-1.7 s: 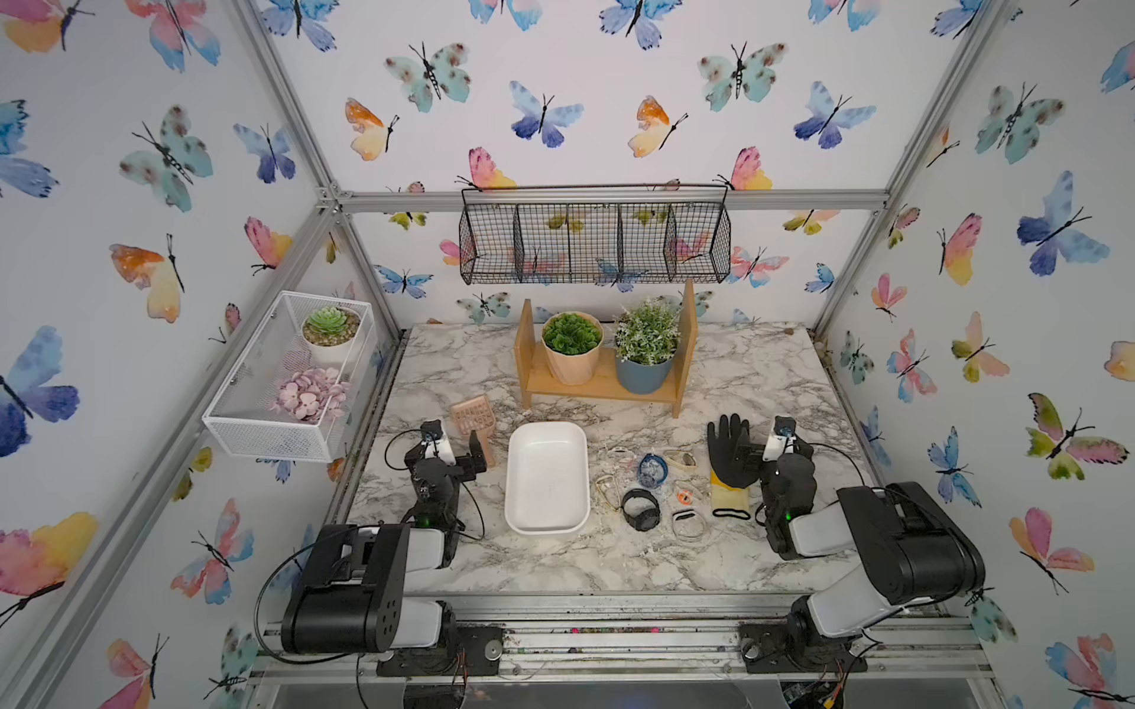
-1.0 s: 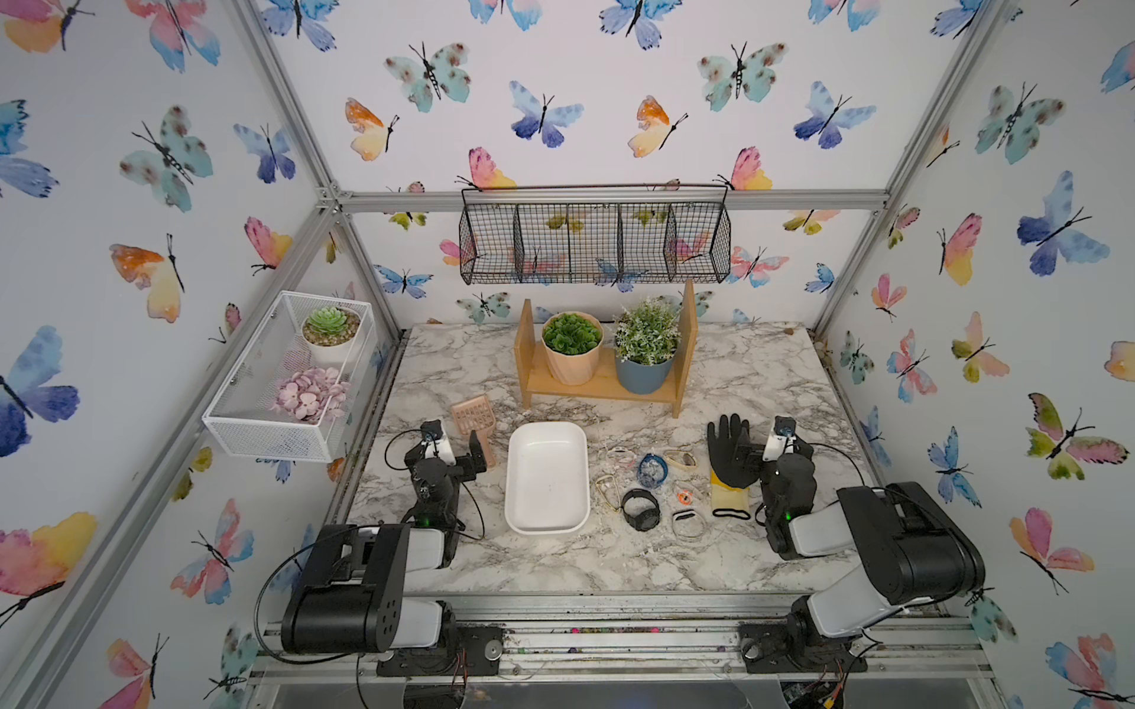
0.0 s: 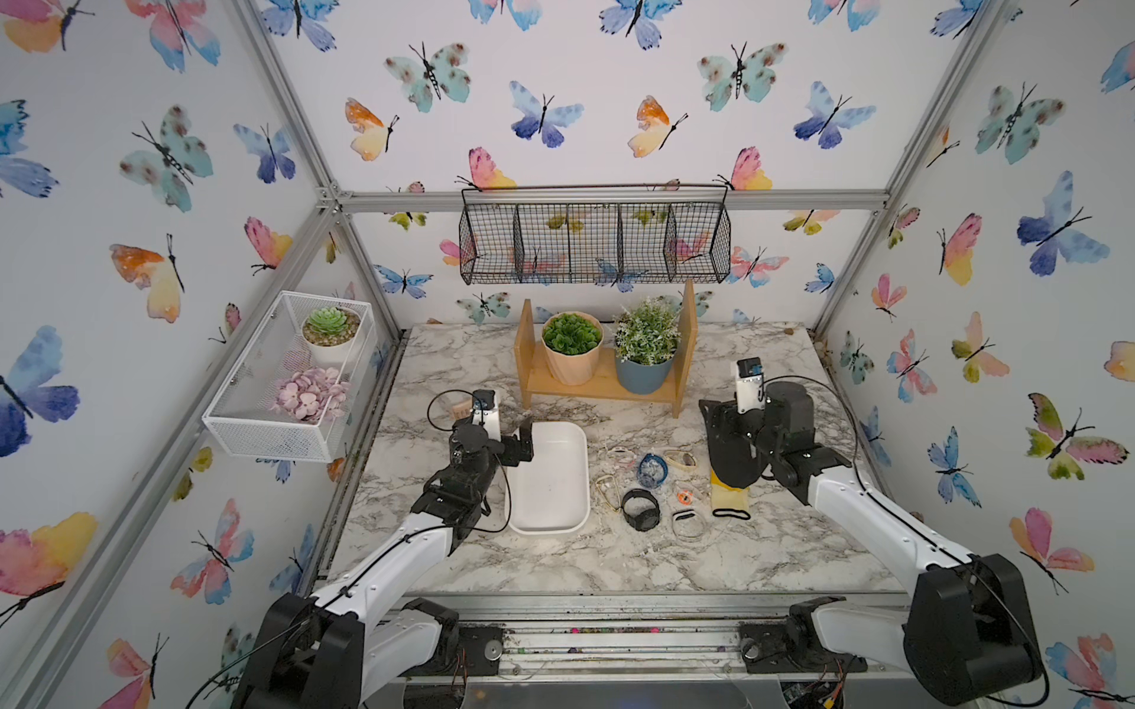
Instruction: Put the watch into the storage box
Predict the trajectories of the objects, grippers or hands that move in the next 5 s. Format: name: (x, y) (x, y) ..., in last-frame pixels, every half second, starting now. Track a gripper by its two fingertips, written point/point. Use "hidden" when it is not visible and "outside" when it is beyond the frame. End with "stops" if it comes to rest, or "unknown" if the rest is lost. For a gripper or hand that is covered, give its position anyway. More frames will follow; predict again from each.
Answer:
blue watch: (653, 470) (653, 470) (653, 470) (653, 470) (653, 470) (653, 470) (653, 470) (653, 472) (648, 465) (640, 452) (566, 456)
left gripper: (486, 420)/(527, 418) (493, 425)/(533, 424) (499, 429)/(540, 430) (503, 431)/(543, 433) (504, 432)/(543, 434) (504, 432)/(543, 434) (504, 432)/(543, 435) (504, 432)/(543, 436) (503, 431)/(542, 435) (502, 429)/(541, 432) (465, 418)/(504, 415)
right gripper: (701, 401)/(740, 393) (684, 426)/(714, 414) (668, 452)/(689, 435) (661, 463)/(678, 444) (660, 463)/(677, 445) (656, 462)/(674, 445) (651, 466)/(667, 452) (657, 470)/(666, 462) (654, 462)/(659, 456) (647, 448)/(653, 443) (576, 450)/(582, 443)

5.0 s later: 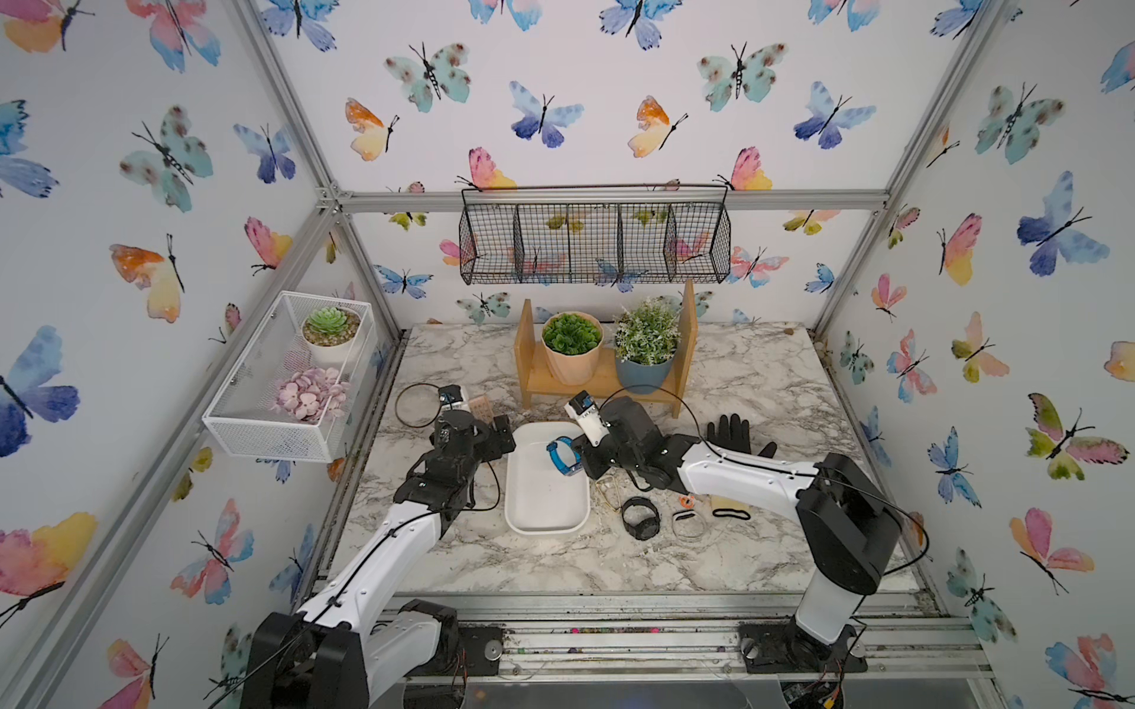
blue watch: (566, 456) (552, 453) (539, 450) stops
left gripper: (465, 418)/(504, 415) (461, 422)/(499, 418) (457, 426)/(495, 421) (454, 428)/(492, 423) (454, 426)/(493, 420) (461, 425)/(502, 420) (497, 430)/(537, 430) (520, 433)/(560, 437) stops
right gripper: (576, 450)/(582, 443) (559, 450)/(565, 442) (542, 449)/(547, 442) (529, 446)/(535, 439) (533, 437)/(543, 426) (547, 430)/(561, 418) (604, 437)/(618, 426) (636, 444)/(649, 433) (628, 450)/(640, 440) (623, 455)/(632, 446) (625, 451)/(630, 446)

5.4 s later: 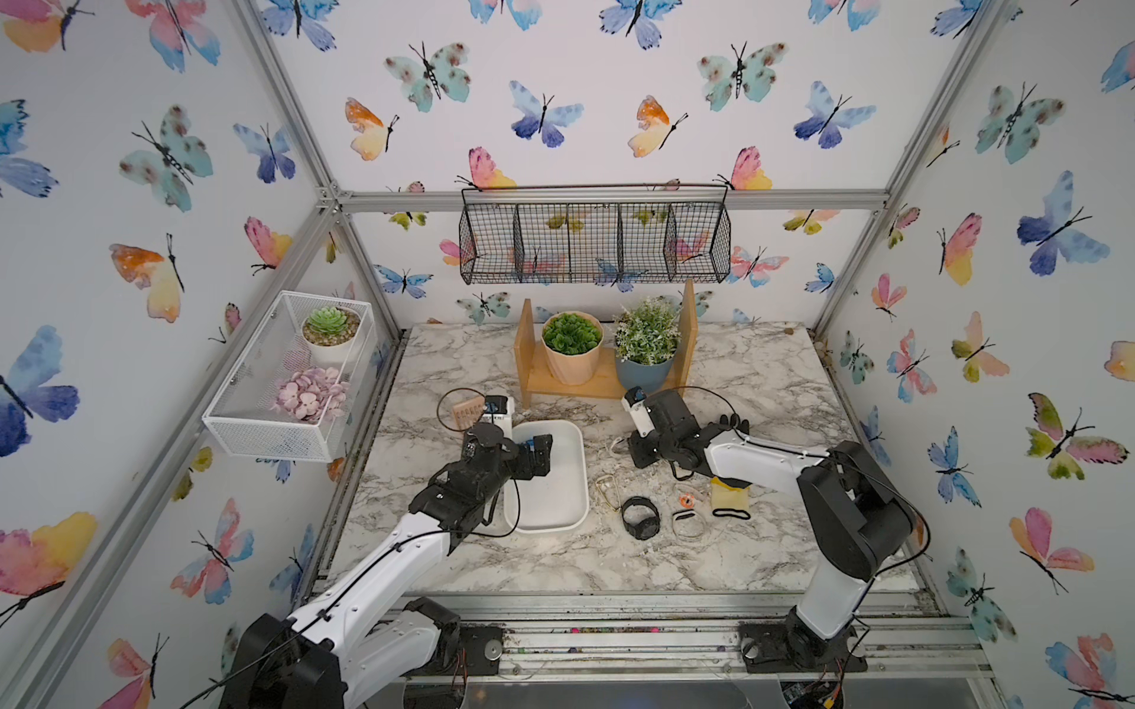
pink and white watch: (621, 445) (560, 440) (560, 443) stops
left gripper: (511, 431)/(550, 434) (463, 425)/(502, 422) (464, 427)/(503, 423) (465, 427)/(506, 425) (467, 427)/(508, 426) (483, 429)/(521, 430) (527, 438)/(565, 446) (546, 444)/(581, 455) stops
right gripper: (626, 441)/(631, 436) (565, 435)/(570, 429) (557, 439)/(562, 433) (551, 442)/(557, 436) (551, 446)/(562, 435) (568, 434)/(580, 424) (622, 434)/(634, 424) (647, 441)/(660, 432) (648, 456)/(660, 447) (650, 465)/(661, 456) (651, 466)/(659, 459)

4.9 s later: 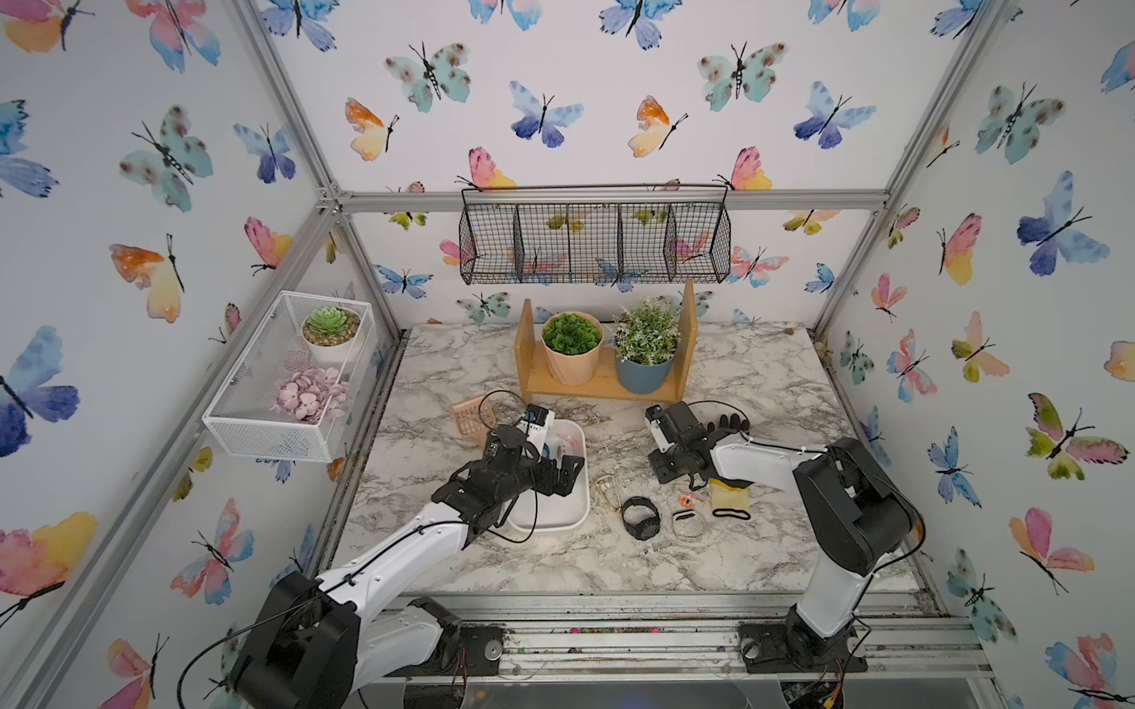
thin gold watch: (660, 479) (659, 477) (642, 459) hidden hidden hidden hidden (532, 482) stops
left gripper: (548, 445)/(584, 457) (546, 444)/(582, 456) (523, 434)/(562, 441) (470, 425)/(510, 424) (457, 425)/(496, 420) (456, 425)/(493, 420) (454, 425)/(493, 420) (459, 426)/(496, 421) (501, 430)/(541, 432) (528, 438)/(565, 445) (527, 438)/(565, 445)
right gripper: (651, 466)/(660, 459) (652, 463)/(655, 460) (637, 445)/(640, 441) (561, 478)/(565, 473) (525, 493)/(529, 488) (519, 487)/(523, 482) (517, 486)/(526, 475) (529, 485)/(538, 472) (592, 469)/(603, 458) (604, 477)/(614, 466) (601, 490)/(611, 478)

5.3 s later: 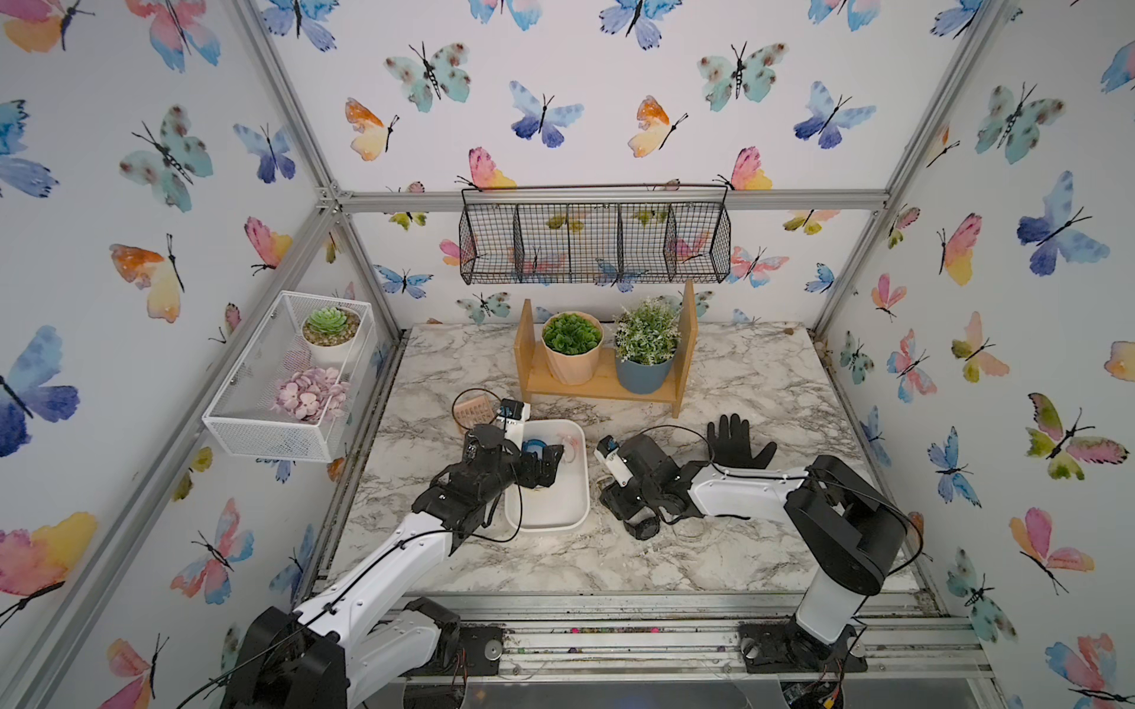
beige strap watch: (603, 493) (603, 493) (603, 490) (603, 477) (593, 449) (564, 468) (553, 475) (552, 475) (555, 477) hidden hidden
left gripper: (527, 438)/(564, 445) (527, 438)/(564, 445) (527, 438)/(564, 445) (523, 435)/(562, 443) (504, 428)/(544, 431) (482, 427)/(521, 426) (477, 429)/(516, 427) (477, 431)/(518, 429) (477, 431)/(518, 429) (510, 436)/(549, 440) (546, 446)/(583, 458)
right gripper: (599, 498)/(608, 486) (595, 497)/(605, 486) (598, 494)/(605, 487) (601, 483)/(606, 478) (591, 456)/(596, 451) (564, 475)/(569, 470) (553, 480)/(558, 475) (551, 480)/(557, 474) (547, 480)/(557, 470) (581, 471)/(593, 460) (637, 462)/(652, 452)

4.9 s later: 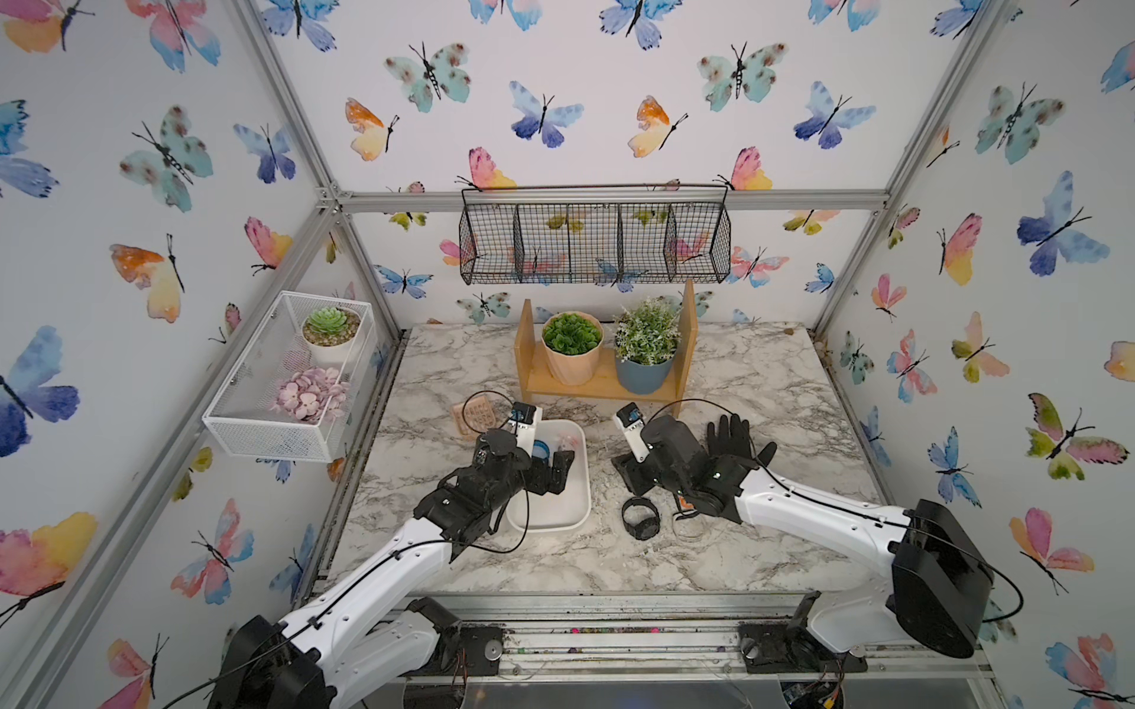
left gripper: (537, 441)/(575, 450) (559, 453)/(593, 469) (565, 456)/(597, 474) (566, 458)/(598, 475) (566, 459)/(598, 477) (560, 457)/(593, 472) (542, 449)/(579, 458) (479, 432)/(520, 429) (457, 429)/(498, 423) stops
right gripper: (610, 463)/(624, 452) (663, 472)/(677, 463) (668, 484)/(681, 475) (669, 486)/(680, 478) (670, 485)/(675, 480) (662, 479)/(667, 474) (647, 465)/(652, 460) (581, 447)/(585, 441) (541, 448)/(544, 443) (523, 446)/(527, 440) (516, 443)/(521, 438)

